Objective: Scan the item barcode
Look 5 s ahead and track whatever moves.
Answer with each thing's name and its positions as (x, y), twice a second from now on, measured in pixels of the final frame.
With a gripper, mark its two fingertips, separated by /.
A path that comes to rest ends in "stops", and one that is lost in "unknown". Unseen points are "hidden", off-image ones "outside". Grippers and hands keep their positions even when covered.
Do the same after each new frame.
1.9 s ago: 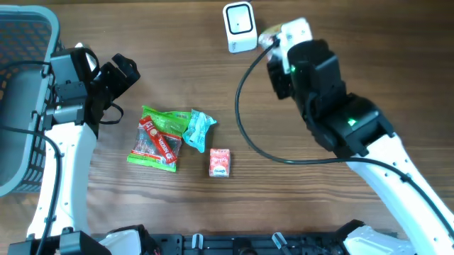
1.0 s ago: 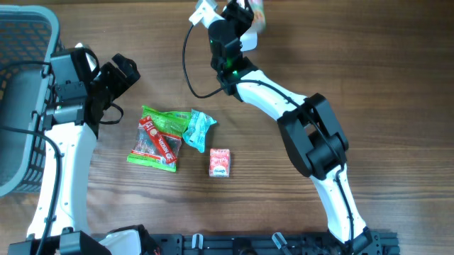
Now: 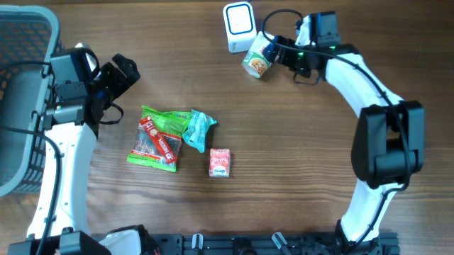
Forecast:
cup of instant noodles: (260, 55) (260, 55) (305, 60) (341, 98) (351, 109) stops
small pink tissue pack: (220, 163) (220, 163) (220, 163) (220, 163) (220, 163) (220, 163) (220, 163) (222, 160) (258, 130) (262, 133) (272, 152)
robot's right gripper: (264, 53)/(288, 63) (258, 41)/(277, 62) (286, 49)/(301, 56) (339, 97)/(363, 98) (292, 94)/(325, 93) (225, 164)/(239, 164) (222, 160)/(231, 162) (228, 162)/(228, 162) (268, 127)/(268, 127) (272, 129)/(272, 129) (285, 145)/(284, 144)

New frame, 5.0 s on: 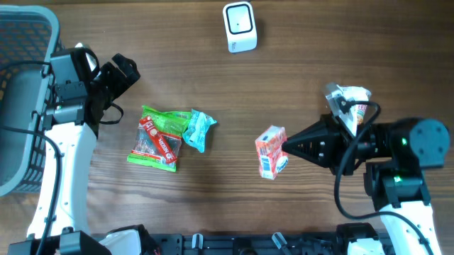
small pink tissue pack: (272, 152) (258, 113) (287, 113) (304, 113) (302, 111) (294, 110) hidden hidden (298, 60) (311, 117) (313, 117)
robot's right gripper: (285, 145)/(284, 144) (265, 112)/(265, 112) (296, 89)/(296, 89) (309, 70)/(326, 71) (309, 113)/(319, 116) (303, 91)/(304, 91) (262, 14)/(263, 14) (251, 24)/(251, 24) (307, 76)/(308, 76) (304, 100)/(334, 100) (209, 123)/(227, 120)

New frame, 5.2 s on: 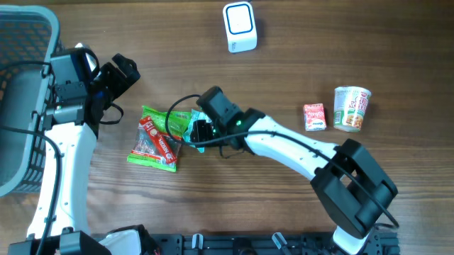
teal packet: (198, 130) (211, 131) (213, 140) (202, 151) (220, 143) (238, 135) (248, 131) (246, 131) (250, 125) (270, 129) (278, 128)
robot's right gripper: (192, 136)/(205, 135) (211, 140)/(211, 140) (229, 115)/(233, 113) (194, 156)/(208, 150) (238, 140)/(249, 137) (271, 144)/(276, 141) (257, 129)/(281, 129) (252, 127)/(261, 131) (264, 121)/(265, 120) (283, 125)/(285, 124) (289, 132)/(290, 132)

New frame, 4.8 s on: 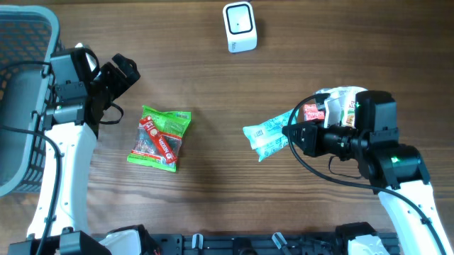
cup of instant noodles: (351, 109) (351, 109) hidden (351, 109) (351, 109) (351, 109) (354, 109) (360, 110) (364, 110) stops
small pink tissue pack: (314, 117) hidden (314, 117) (314, 117) (314, 117) (317, 116) (320, 115) hidden (338, 108) stops
teal packet: (272, 134) (285, 120) (261, 27) (248, 4) (257, 43) (286, 100) (300, 111) (314, 112) (316, 108) stops
robot's right gripper: (286, 129)/(287, 129) (299, 115)/(300, 115) (273, 12)/(275, 12) (245, 2)/(246, 1) (247, 21)/(248, 19) (287, 108)/(308, 97) (276, 117)/(276, 117) (290, 117)/(290, 117) (269, 99)/(277, 98) (156, 151)/(168, 140) (162, 154)/(167, 149)

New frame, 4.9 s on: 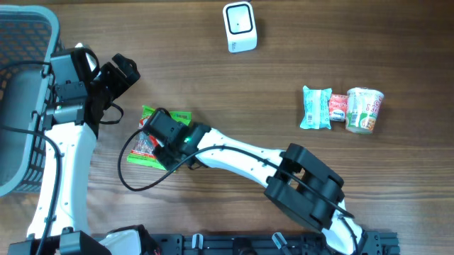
red coffee stick sachet: (158, 140) (158, 140) (176, 125) (194, 111) (213, 104) (235, 109) (256, 113) (254, 114) (265, 113) (269, 119) (255, 129)
robot's right gripper: (163, 153)/(167, 150) (162, 157)/(170, 151) (184, 147)/(184, 147) (220, 117)/(221, 117) (199, 134)/(199, 133) (284, 118)/(284, 118) (248, 133)/(260, 126) (254, 112)/(264, 109) (261, 116)/(262, 115) (262, 125)/(262, 125) (234, 135)/(244, 128)

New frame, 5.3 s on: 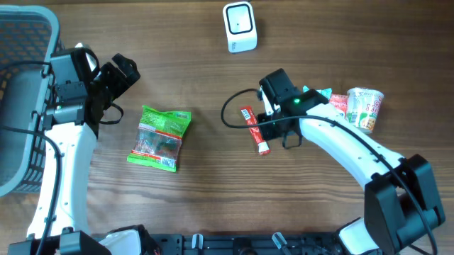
red coffee stick sachet: (255, 130) (256, 125) (257, 120) (258, 115) (255, 112) (248, 71) (244, 21) (261, 30) (262, 39) (268, 70) (297, 135)
robot's right gripper: (267, 130)/(269, 129) (257, 142)/(267, 139) (256, 143)/(266, 140) (265, 131)/(265, 131) (262, 134)/(263, 133) (267, 69)/(267, 69) (247, 31)/(247, 30) (270, 28)/(270, 28) (266, 42)/(266, 42) (282, 95)/(283, 95) (287, 132)/(320, 128)

